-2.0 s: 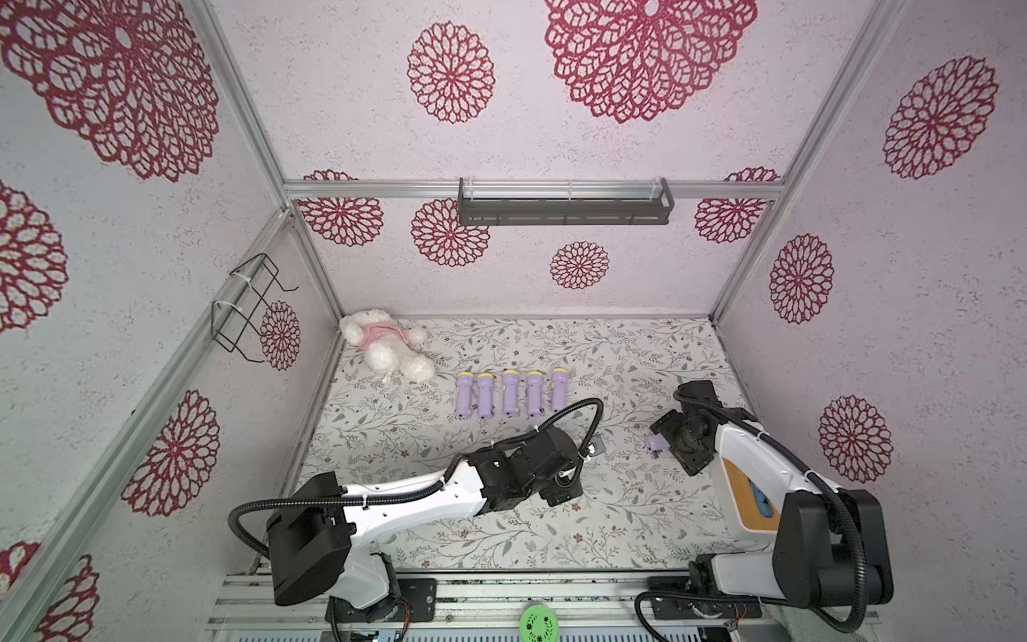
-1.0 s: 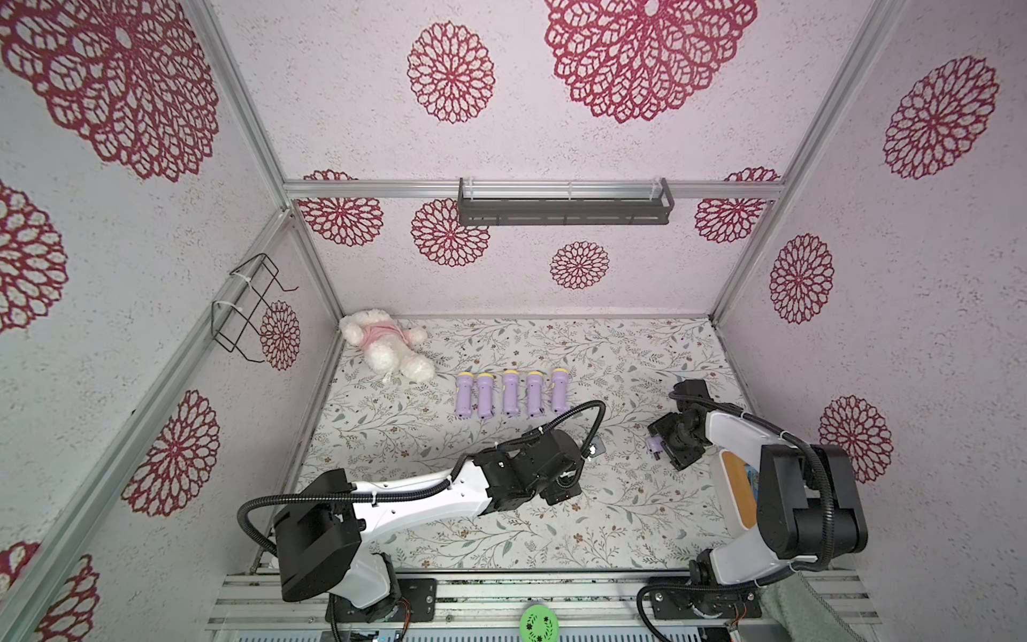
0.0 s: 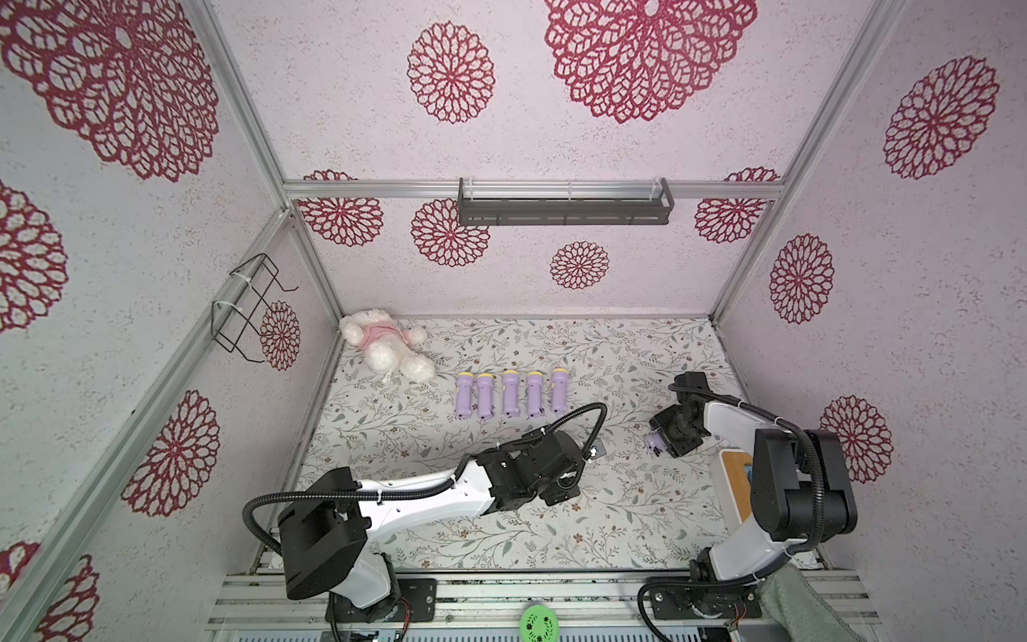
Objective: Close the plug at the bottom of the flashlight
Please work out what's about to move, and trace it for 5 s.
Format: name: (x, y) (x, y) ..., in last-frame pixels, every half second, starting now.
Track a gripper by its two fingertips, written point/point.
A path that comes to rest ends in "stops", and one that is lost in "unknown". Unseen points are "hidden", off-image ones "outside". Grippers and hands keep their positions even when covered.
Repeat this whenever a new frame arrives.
purple flashlight: (666, 437) (666, 437) (666, 437) (666, 437) (664, 433) (658, 421) (631, 388) (623, 385) (626, 397) (630, 406) (631, 408)
robot's left gripper: (553, 436)/(571, 478) (552, 435)/(570, 477) (551, 435)/(569, 477) (551, 435)/(568, 477) (550, 434)/(568, 477) (551, 428)/(570, 469) (552, 416)/(574, 458) (567, 411)/(589, 450) (583, 414)/(605, 449) (592, 416)/(618, 451) (599, 418)/(623, 449)
robot's right gripper: (655, 430)/(667, 449) (653, 429)/(665, 447) (654, 434)/(666, 453) (655, 438)/(665, 453) (655, 439)/(664, 452) (646, 419)/(656, 432) (614, 392)/(621, 402) (606, 393)/(613, 401) (611, 403)/(619, 415) (615, 410)/(625, 421) (616, 411)/(626, 423)

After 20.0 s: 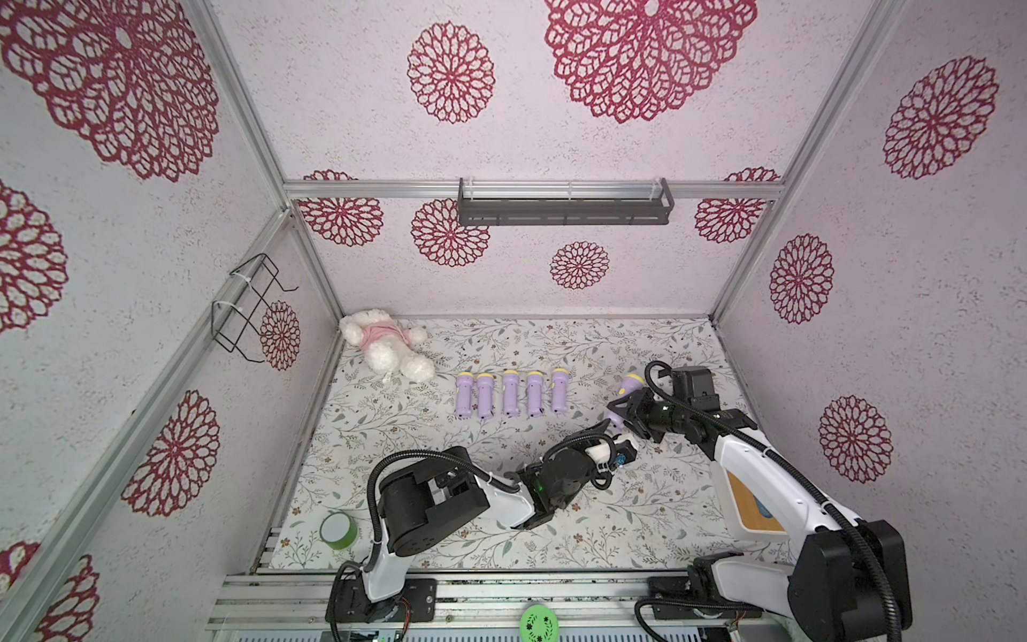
purple flashlight: (624, 401) (623, 403) (624, 403) (627, 401) (629, 400) (629, 399) (630, 398) (633, 395) (636, 393) (641, 386) (628, 380)
robot's left gripper: (607, 419)/(617, 433) (605, 417)/(615, 431) (606, 418)/(615, 429) (610, 416)/(617, 425) (610, 416)/(615, 423) (609, 414)/(613, 420) (605, 409)/(612, 418) (582, 395)/(600, 413) (554, 373)/(590, 403) (484, 353)/(528, 368) (431, 362)/(478, 363)
robot's right gripper: (608, 407)/(616, 417) (607, 410)/(615, 420) (609, 409)/(617, 419) (612, 406)/(620, 416) (613, 406)/(621, 417) (613, 404)/(621, 415) (613, 403)/(620, 413) (616, 407)/(624, 417) (620, 397)/(630, 407) (627, 392)/(638, 400) (614, 393)/(627, 399)

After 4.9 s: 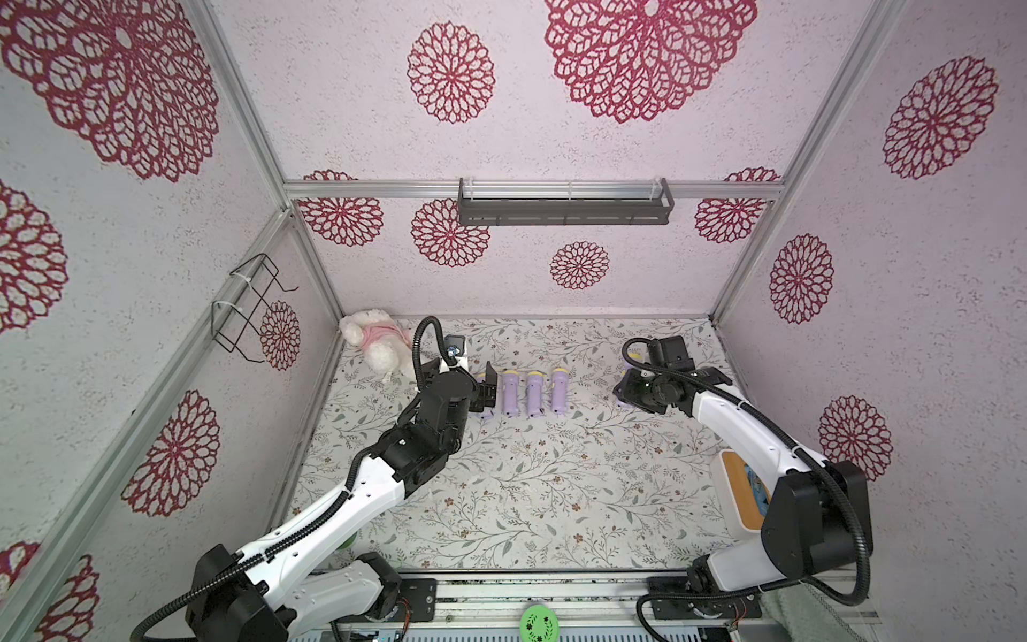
purple flashlight: (632, 379) (613, 384) (600, 387) (594, 389) (589, 390) stops
robot's right gripper: (617, 391)/(630, 397) (597, 393)/(610, 397) (588, 397)/(601, 401) (584, 397)/(596, 400) (581, 399)/(594, 402) (578, 400)/(591, 403) (578, 400)/(591, 403) (574, 401)/(592, 405) (571, 400)/(596, 405) (575, 368)/(610, 376) (605, 350)/(645, 359)

